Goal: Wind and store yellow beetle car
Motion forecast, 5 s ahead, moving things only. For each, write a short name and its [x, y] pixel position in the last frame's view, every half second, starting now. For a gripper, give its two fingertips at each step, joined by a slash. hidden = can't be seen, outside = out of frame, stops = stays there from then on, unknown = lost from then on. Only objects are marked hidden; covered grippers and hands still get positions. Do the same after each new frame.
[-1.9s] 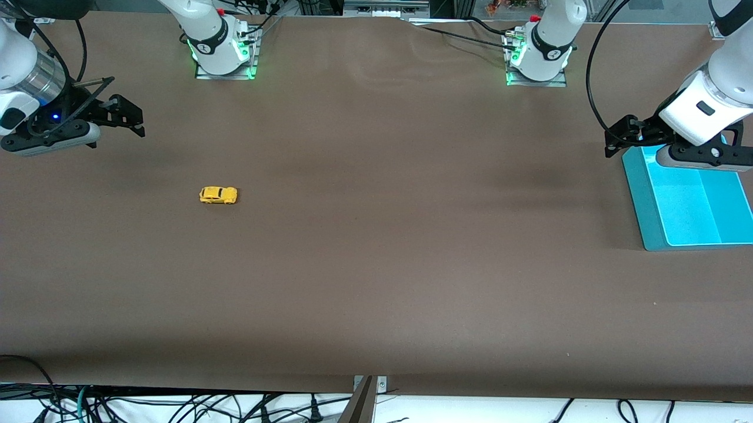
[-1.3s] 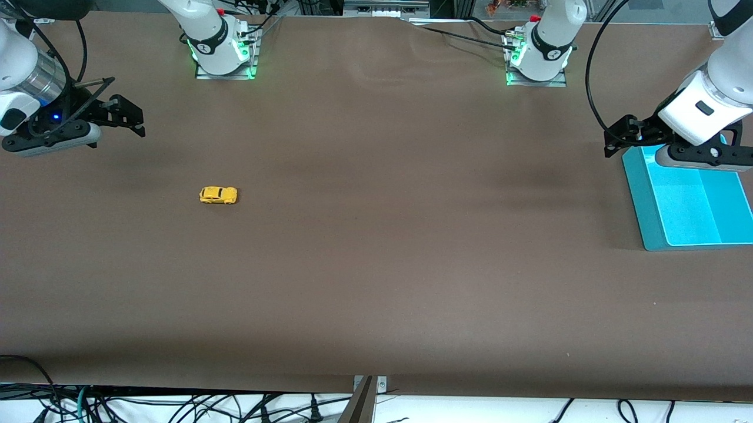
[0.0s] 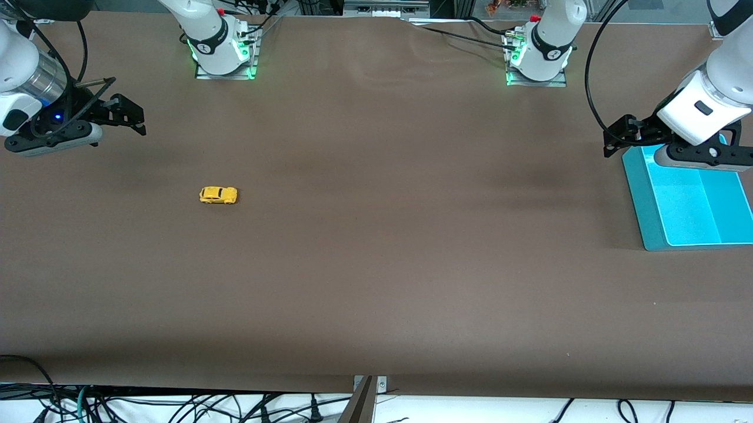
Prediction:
yellow beetle toy car: [219, 195] [219, 195] [219, 195] [219, 195] [219, 195] [219, 195] [219, 195] [219, 195] [219, 194] [228, 195] [246, 198]
robot's right gripper: [98, 142]/[142, 132] [100, 144]/[143, 134] [101, 144]/[144, 134] [101, 144]/[144, 134] [113, 146]/[154, 133] [162, 177]/[185, 151] [200, 196]/[209, 167] [211, 201]/[216, 173] [215, 201]/[218, 182] [229, 200]/[230, 187] [255, 202]/[256, 189]

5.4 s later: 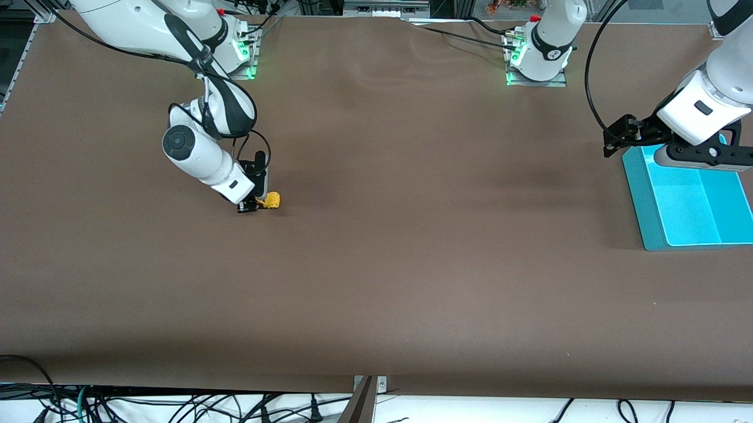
yellow beetle toy car: [261, 201] [237, 203] [198, 205] [191, 203] [296, 199] [481, 193] [590, 187] [604, 184] stops
robot's left gripper: [608, 152]/[654, 156] [608, 152]/[654, 156] [608, 152]/[654, 156] [608, 152]/[654, 156] [608, 152]/[654, 156] [608, 152]/[654, 156] [608, 152]/[654, 156] [603, 150]/[649, 156] [621, 143]/[662, 162] [628, 139]/[655, 170] [618, 149]/[630, 182]
robot's right gripper: [259, 206]/[260, 193] [238, 208]/[238, 195] [181, 212]/[182, 199] [183, 214]/[184, 196] [179, 228]/[179, 197] [127, 208]/[142, 172] [86, 169]/[125, 146] [77, 154]/[121, 142] [78, 146]/[122, 139] [73, 143]/[117, 137] [64, 141]/[110, 135]

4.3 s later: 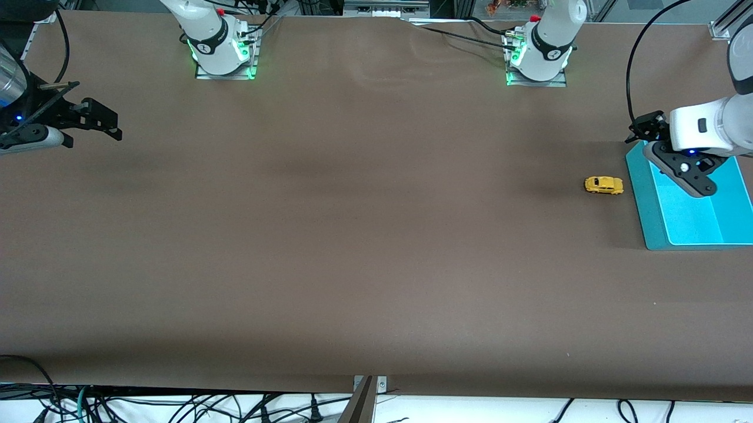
yellow beetle toy car: [604, 184] [604, 184] [604, 184] [604, 184] [604, 184] [602, 184] [613, 178] [659, 175] [669, 181] [672, 187] [673, 189]
robot's left gripper: [630, 140]/[662, 168] [620, 141]/[636, 174] [617, 159]/[624, 190] [610, 169]/[614, 198] [602, 170]/[606, 197] [599, 178]/[601, 193] [609, 172]/[609, 188] [657, 169]/[657, 187] [691, 167]/[691, 183] [672, 180]/[673, 196] [698, 174]/[700, 205]

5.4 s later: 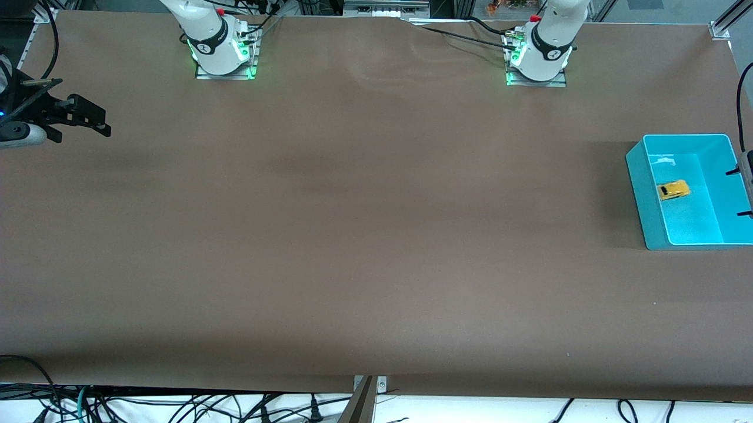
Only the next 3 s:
robot's left gripper: [729, 175]/[739, 212] [698, 181]/[723, 217] [627, 177]/[661, 208] [591, 157]/[637, 170] [618, 161]/[663, 163] [616, 153]/[662, 155] [612, 150]/[658, 153]

